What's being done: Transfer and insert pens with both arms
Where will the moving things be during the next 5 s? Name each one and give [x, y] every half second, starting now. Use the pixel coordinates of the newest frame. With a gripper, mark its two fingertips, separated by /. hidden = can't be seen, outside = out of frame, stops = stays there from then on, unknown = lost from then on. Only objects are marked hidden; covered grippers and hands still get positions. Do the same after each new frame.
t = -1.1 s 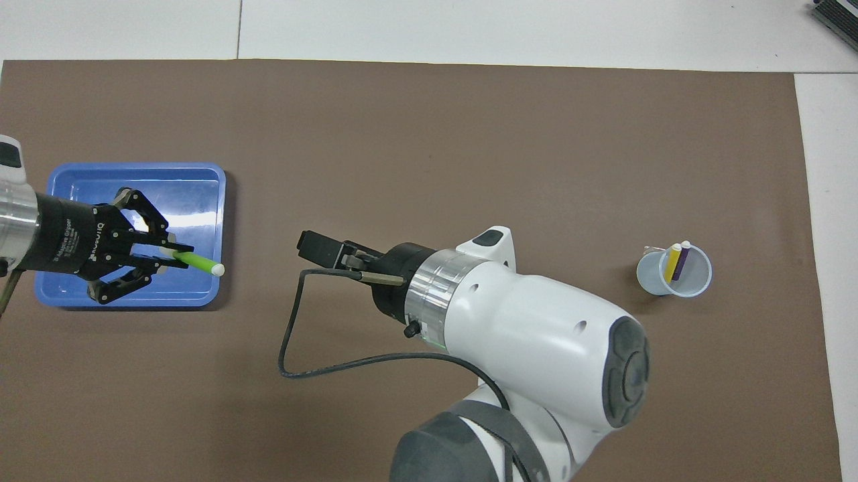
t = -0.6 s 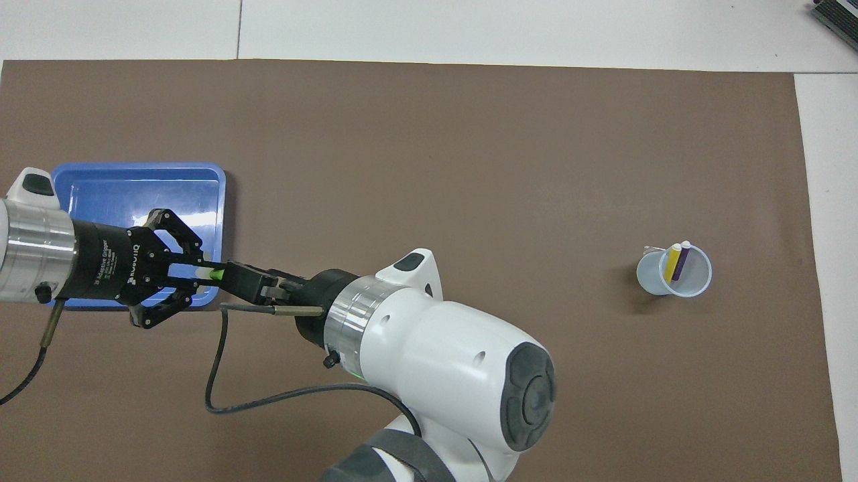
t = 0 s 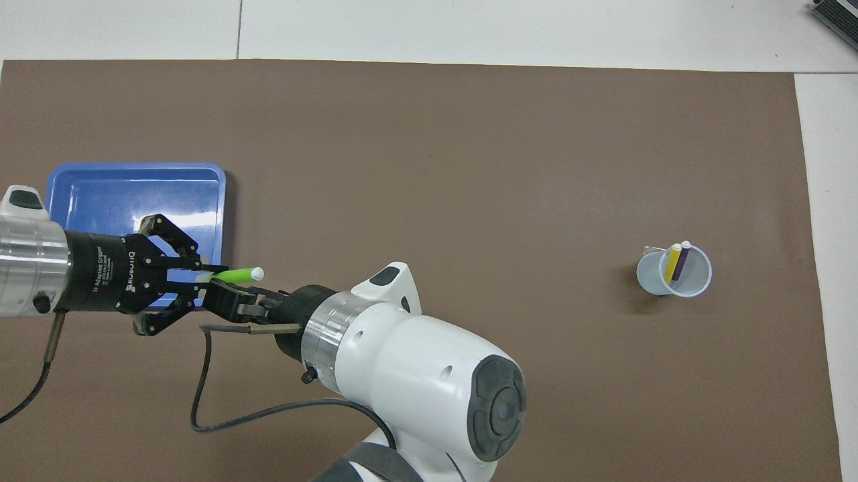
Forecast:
green pen: [232, 276] [232, 279] [235, 280] [235, 280] [242, 279] [257, 278] hidden [658, 243] [695, 255] [683, 260] [675, 262]
robot's left gripper: [222, 270]/[221, 283] [223, 273]/[222, 285] [226, 274]/[225, 287] [225, 274]/[224, 287] [225, 267]/[224, 294] [220, 254]/[205, 323] [186, 288]/[147, 343] [159, 298]/[105, 339] [111, 300]/[45, 331] [84, 298]/[12, 327] [68, 294]/outside
robot's right gripper: [275, 297]/[214, 287] [255, 287]/[233, 284] [256, 280]/[234, 276] [251, 278]/[238, 275] [255, 275]/[242, 272] [310, 267]/[297, 267] [498, 241]/[487, 245] [667, 230]/[657, 236] [713, 251]/[705, 257] [691, 257]/[683, 263] [687, 250]/[659, 266]

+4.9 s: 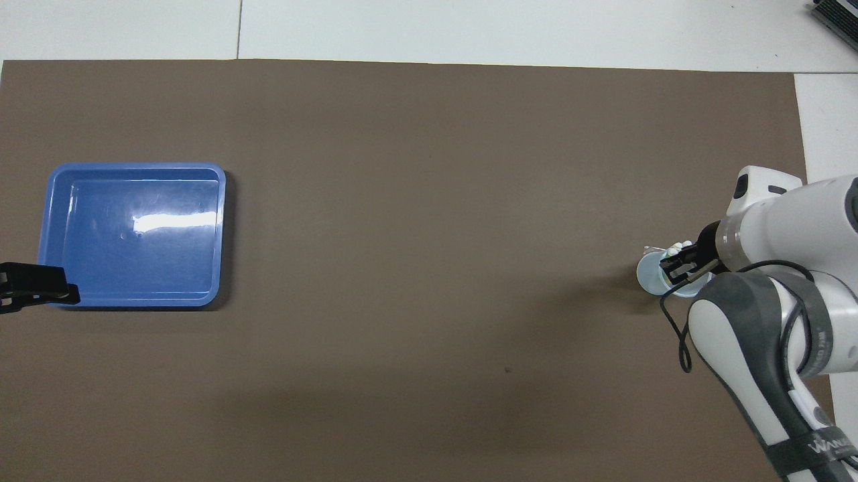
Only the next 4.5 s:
robot's left gripper: [69, 295]/outside [63, 293]/outside [36, 285]/outside [9, 260]/outside [26, 247]/outside [58, 234]/outside [54, 233]/outside [61, 229]/outside [73, 233]/outside [88, 233]/[10, 244]
robot's right gripper: [684, 254]/[666, 265] [715, 245]/[663, 272] [768, 265]/[708, 296] [794, 259]/[724, 287] [786, 239]/[716, 262] [773, 239]/[703, 263] [788, 237]/[716, 258] [812, 240]/[735, 263] [821, 235]/[743, 255] [813, 239]/[736, 253]

